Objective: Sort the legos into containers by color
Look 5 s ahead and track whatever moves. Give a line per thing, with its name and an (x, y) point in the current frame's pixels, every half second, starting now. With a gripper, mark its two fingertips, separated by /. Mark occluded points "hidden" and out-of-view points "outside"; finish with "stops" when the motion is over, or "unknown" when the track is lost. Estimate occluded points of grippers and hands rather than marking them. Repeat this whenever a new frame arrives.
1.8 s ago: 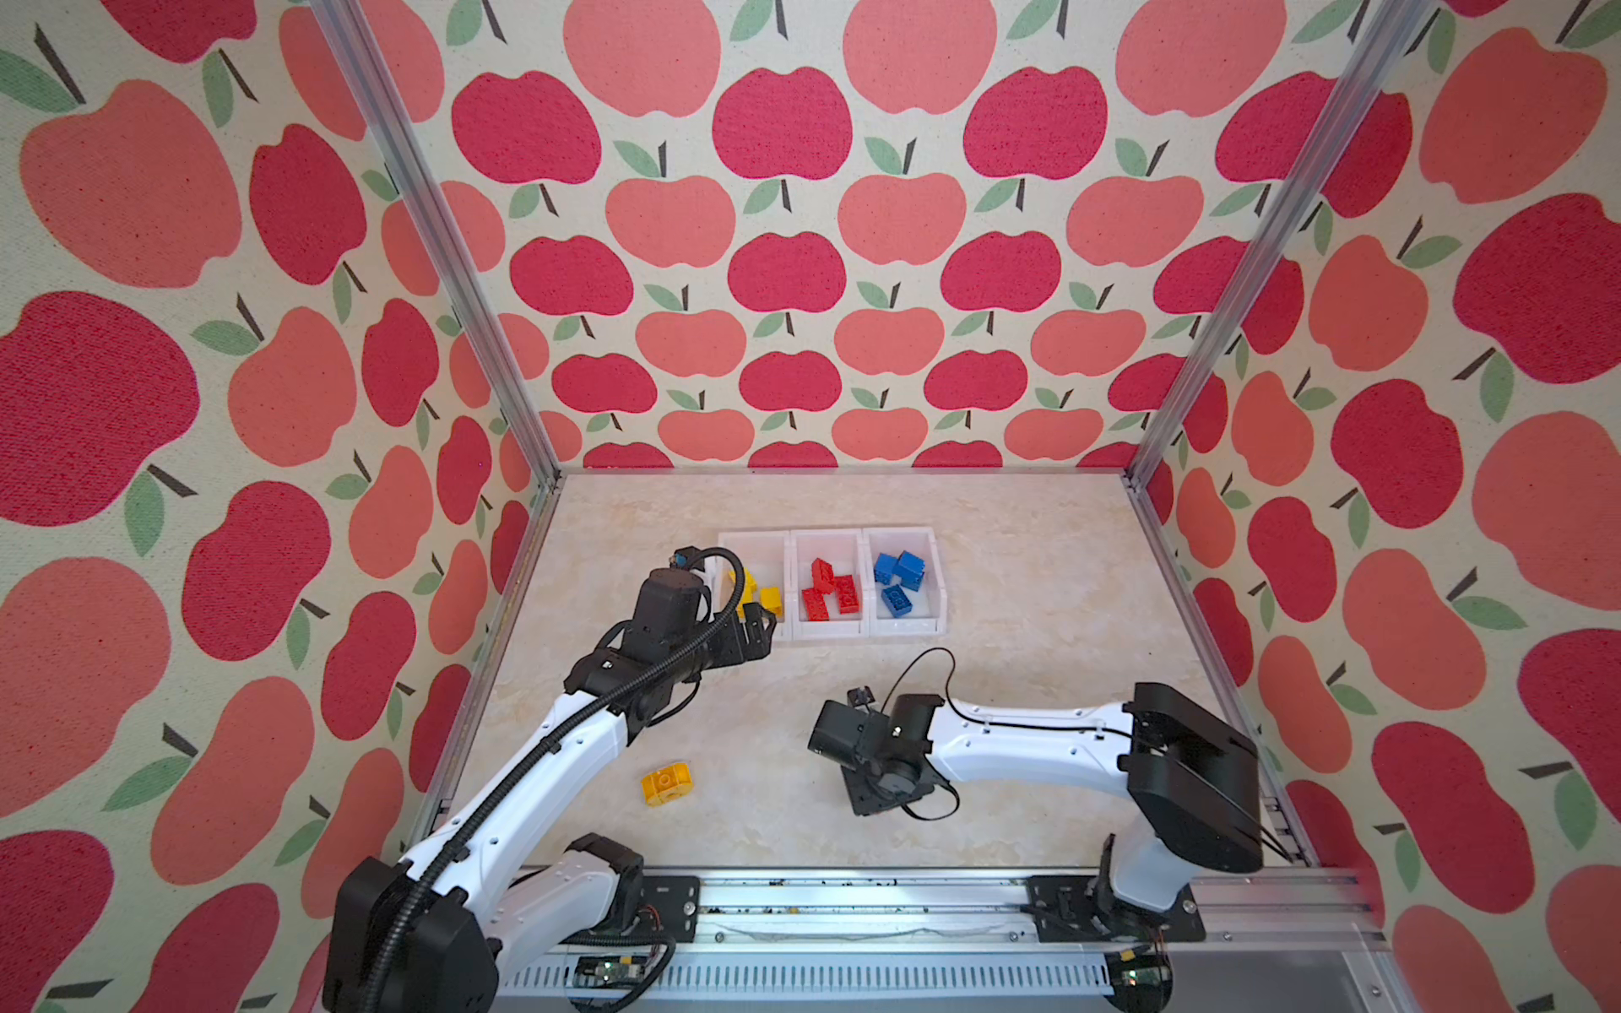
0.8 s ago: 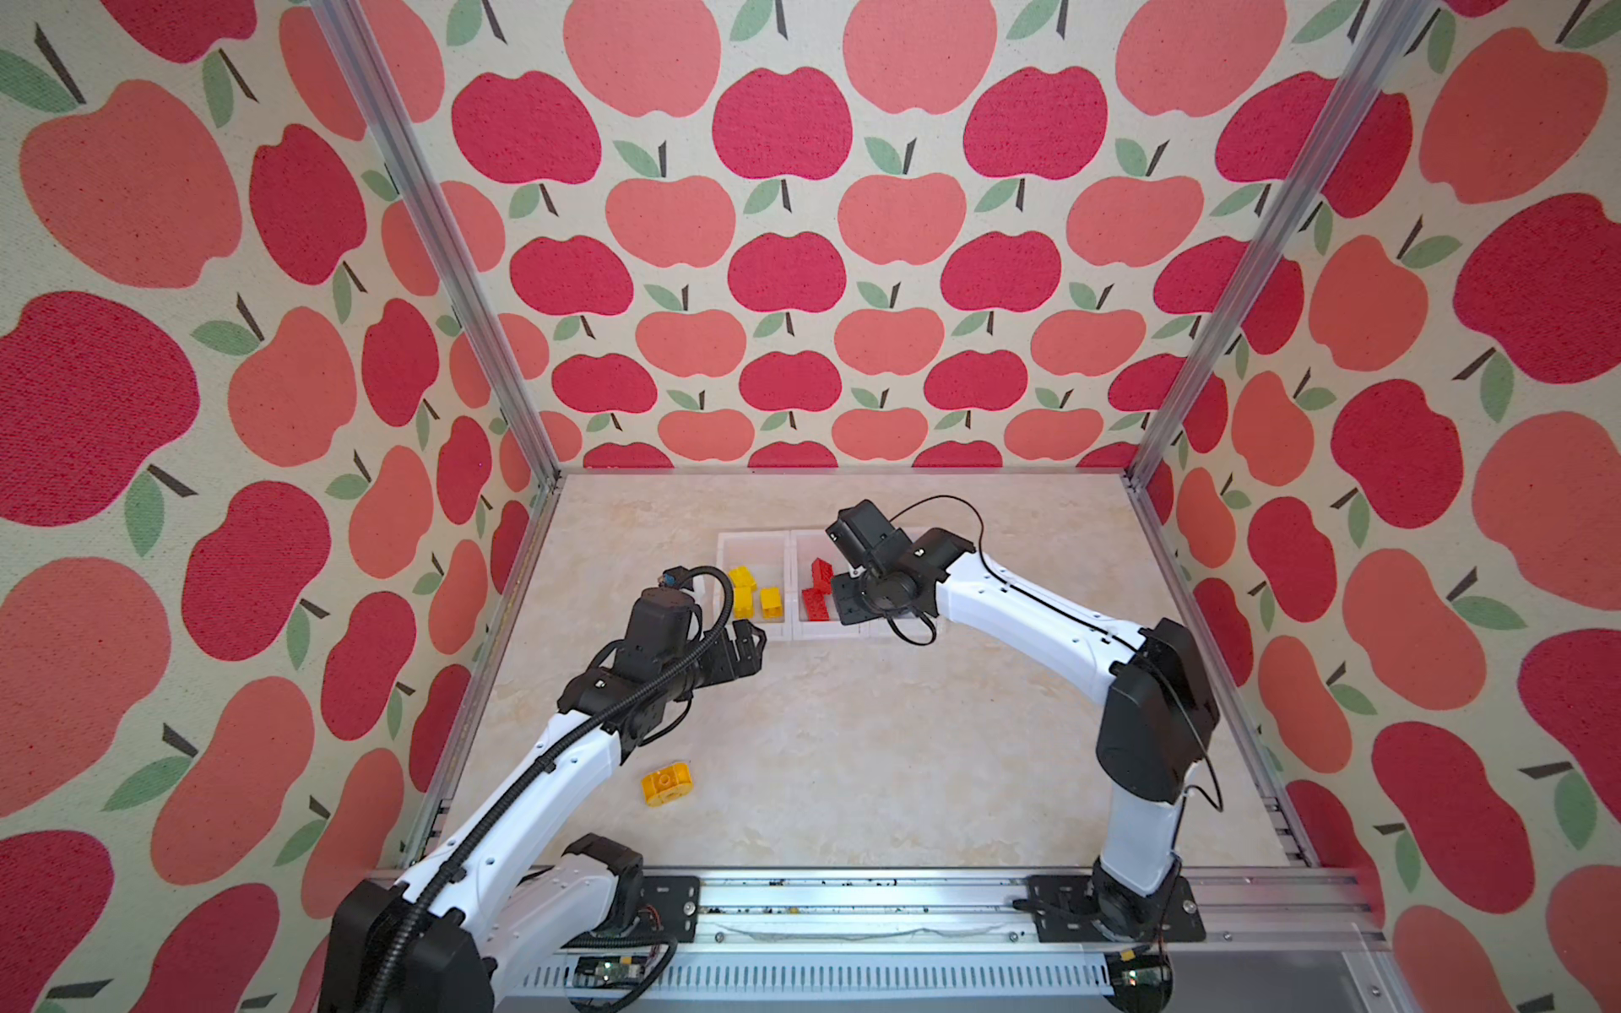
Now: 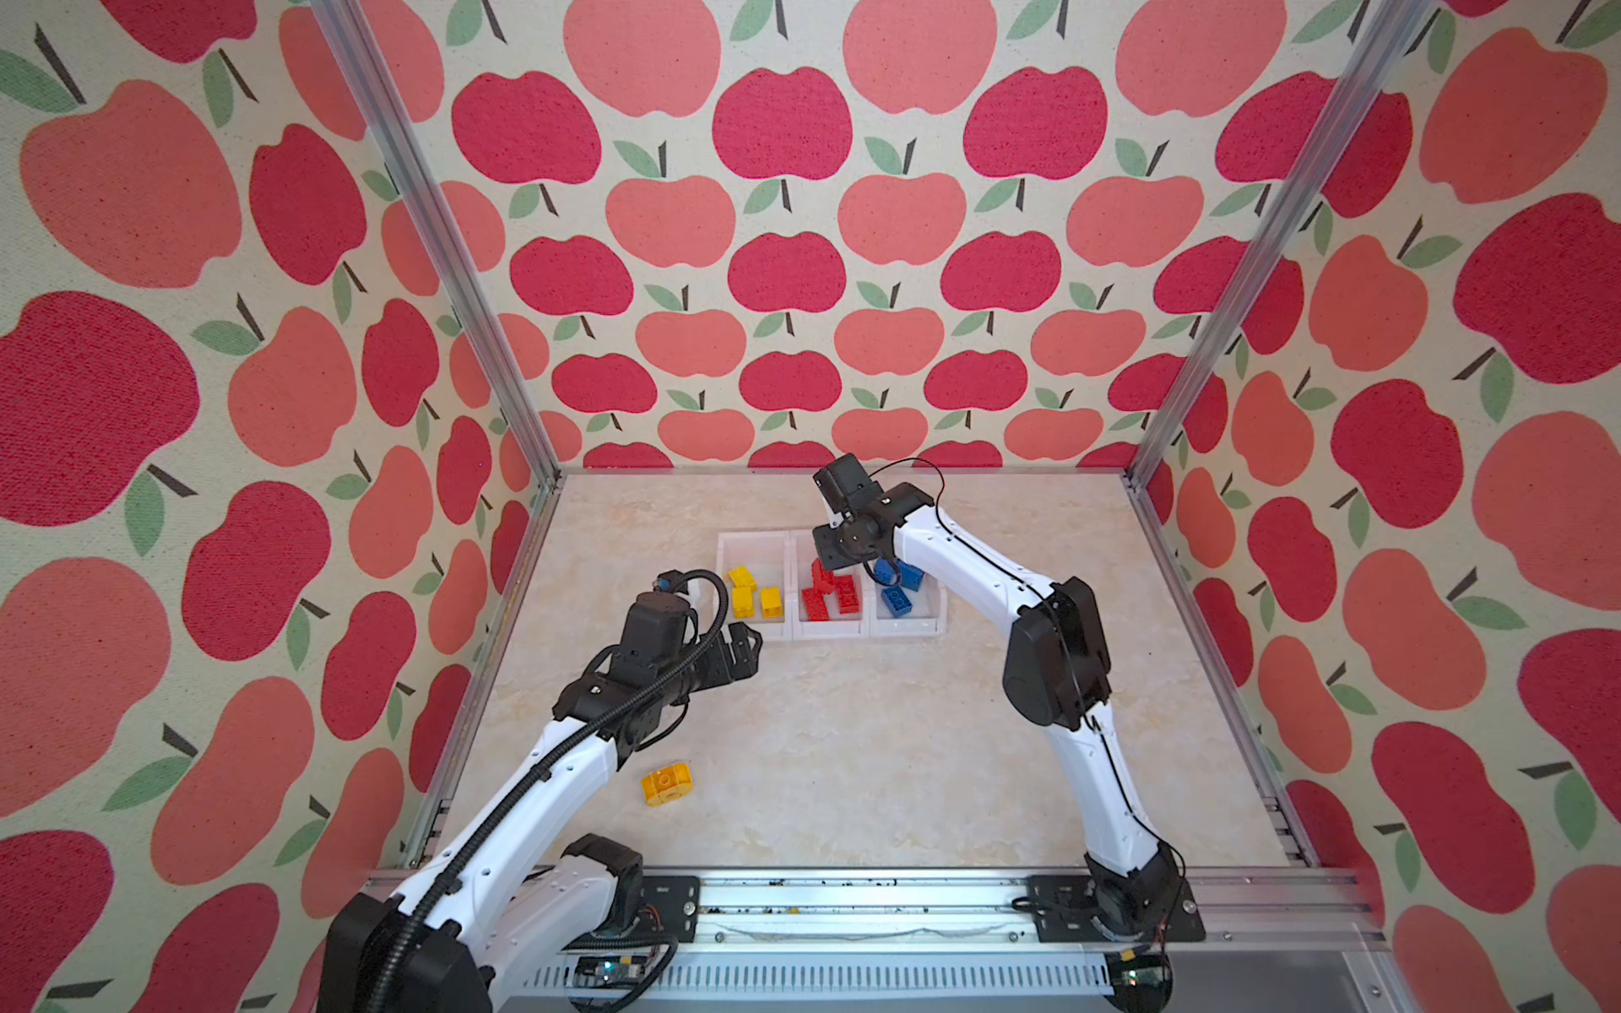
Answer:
left gripper: (757, 674)/(755, 633) (755, 674)/(752, 633) (743, 671)/(735, 630) (728, 667)/(714, 627) (696, 659)/(675, 622) (668, 670)/(653, 636) (640, 702)/(664, 665) (633, 710)/(666, 679) (660, 688)/(684, 664) (702, 658)/(718, 636) (755, 626)/(764, 606)
right gripper: (833, 567)/(828, 542) (836, 575)/(826, 542) (839, 583)/(829, 546) (846, 601)/(837, 560) (869, 650)/(864, 604) (882, 666)/(874, 621) (883, 668)/(876, 622) (884, 669)/(878, 623) (896, 681)/(892, 636) (916, 702)/(914, 657) (934, 721)/(934, 675)

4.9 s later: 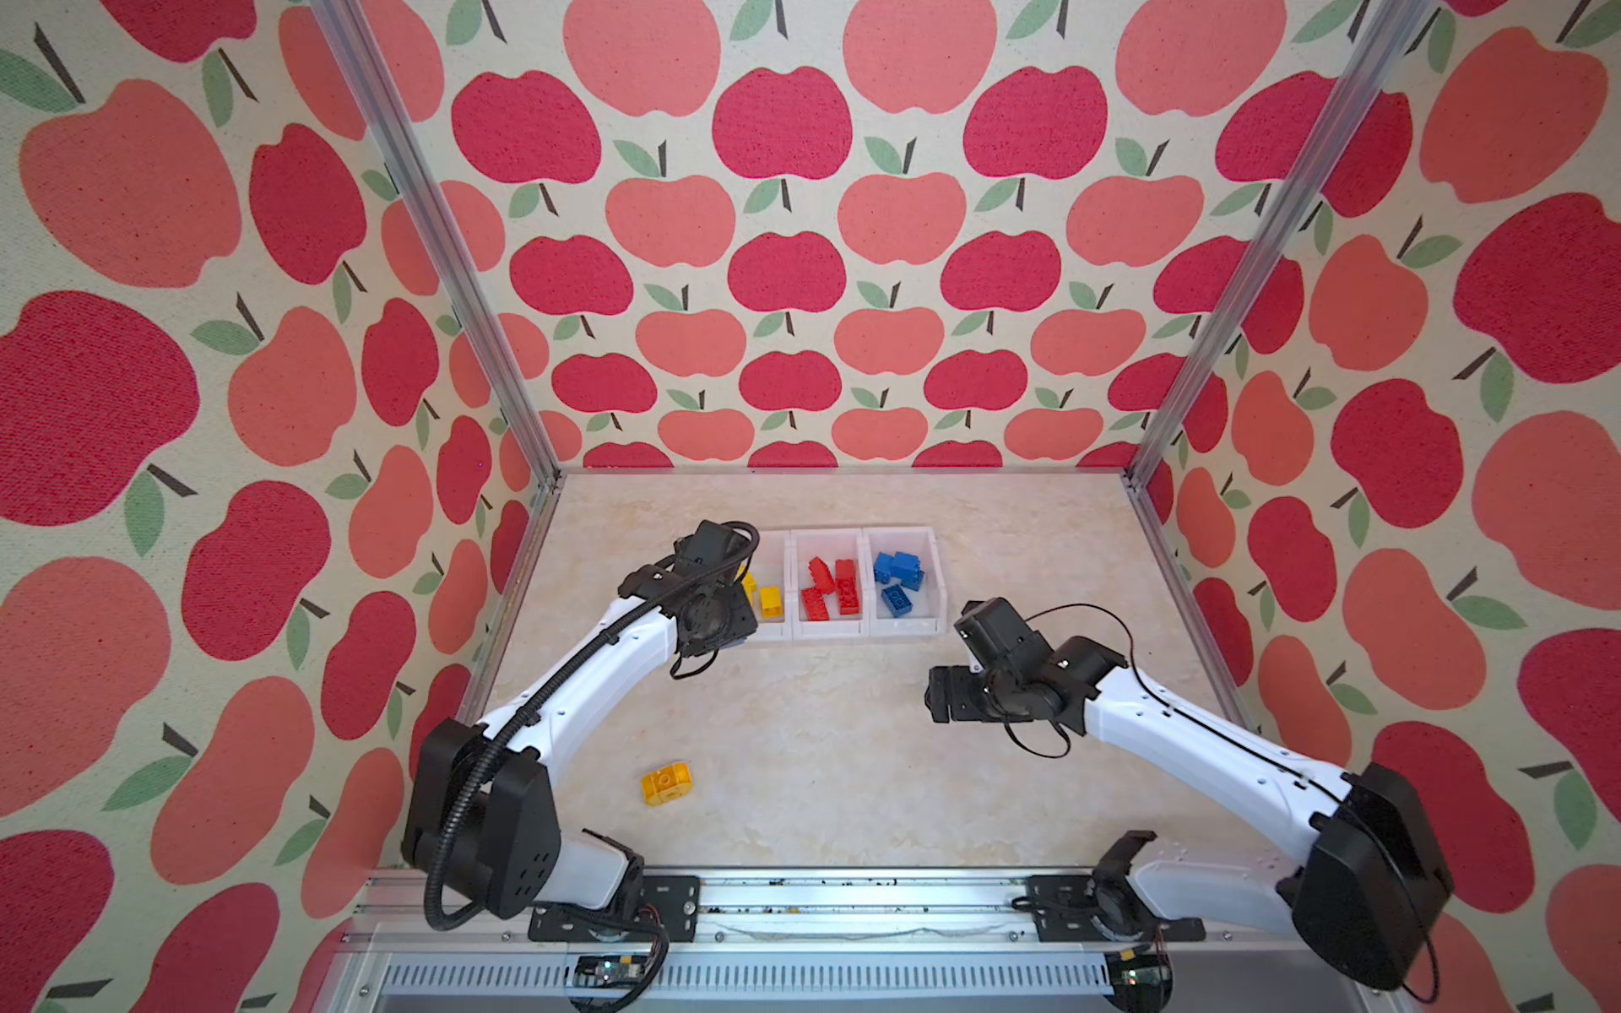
left gripper: (734, 633)/(745, 613) (836, 599)/(841, 577) (893, 583)/(899, 562) (904, 587)/(915, 568) (904, 589)/(928, 565) (908, 590)/(921, 551) (879, 613)/(881, 572) (805, 655)/(804, 615) (710, 709)/(738, 668) (666, 780)/(707, 716) (666, 799)/(693, 732)

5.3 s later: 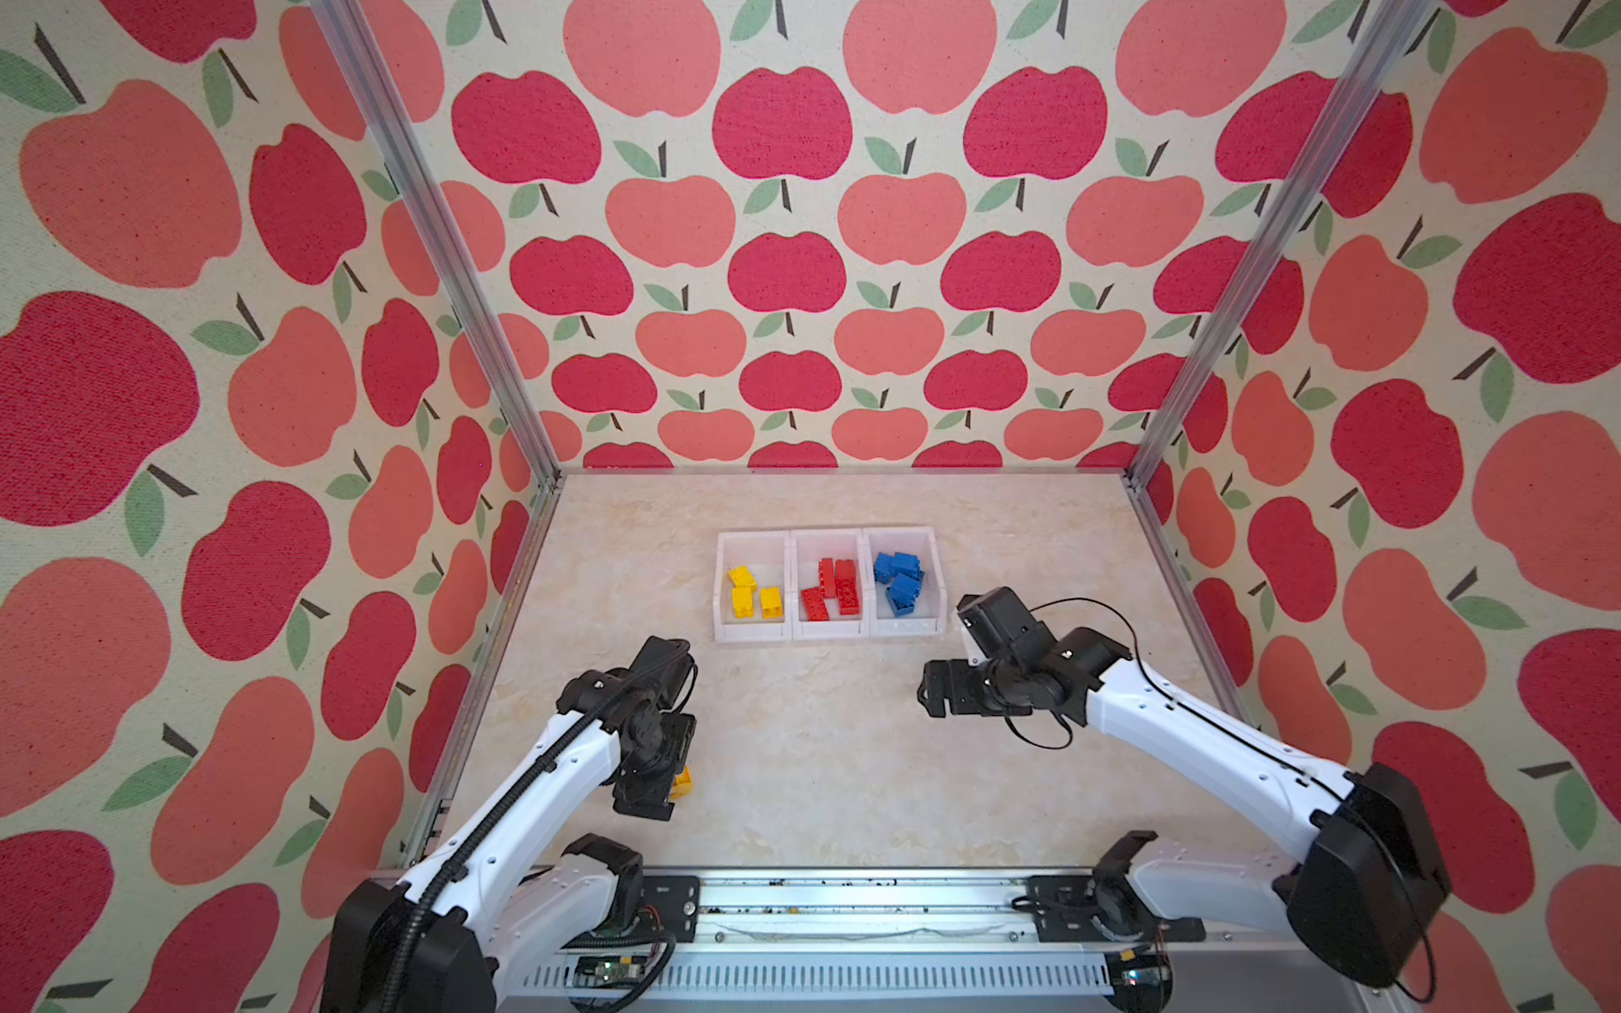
yellow lego brick: (666, 783) (666, 783) (667, 781) (669, 771) (678, 717) (692, 656) hidden hidden hidden (765, 577) (765, 577)
left gripper: (666, 810)/(684, 742) (669, 808)/(676, 747) (669, 802)/(673, 754) (669, 786)/(672, 755) (676, 732)/(683, 702) (693, 660)/(707, 633) (728, 618)/(735, 593) (763, 576)/(764, 553) (771, 571)/(774, 542) (777, 575)/(781, 538) (780, 583)/(777, 543)
right gripper: (924, 712)/(924, 666) (922, 709)/(922, 661) (922, 709)/(922, 661) (922, 709)/(922, 661) (923, 709)/(923, 661) (925, 709)/(925, 662) (927, 710)/(927, 664) (929, 711)/(929, 666) (929, 712)/(929, 666) (933, 709)/(933, 664) (955, 691)/(955, 645)

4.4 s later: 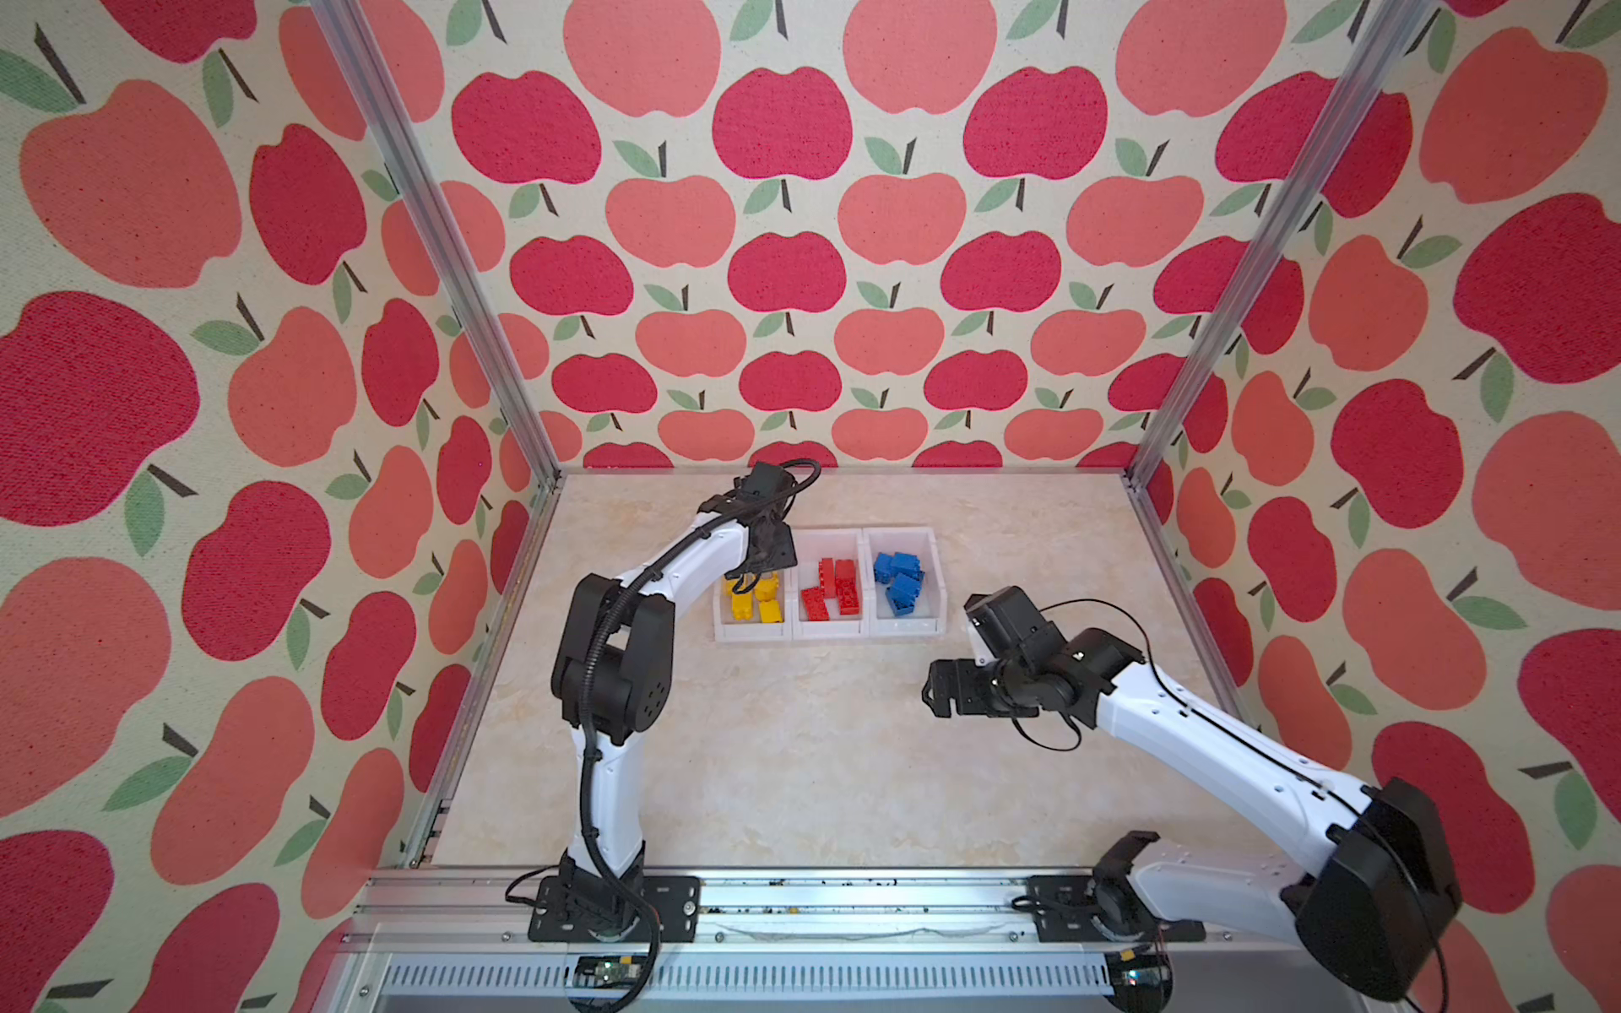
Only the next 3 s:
left gripper: (773, 575)/(778, 539) (795, 575)/(793, 534) (719, 615)/(712, 577) (664, 620)/(656, 588) (648, 628)/(636, 588) (660, 640)/(647, 601) (671, 651)/(658, 610)
right gripper: (929, 712)/(929, 666) (947, 699)/(947, 653) (988, 658)/(985, 613) (1028, 653)/(1026, 610) stops

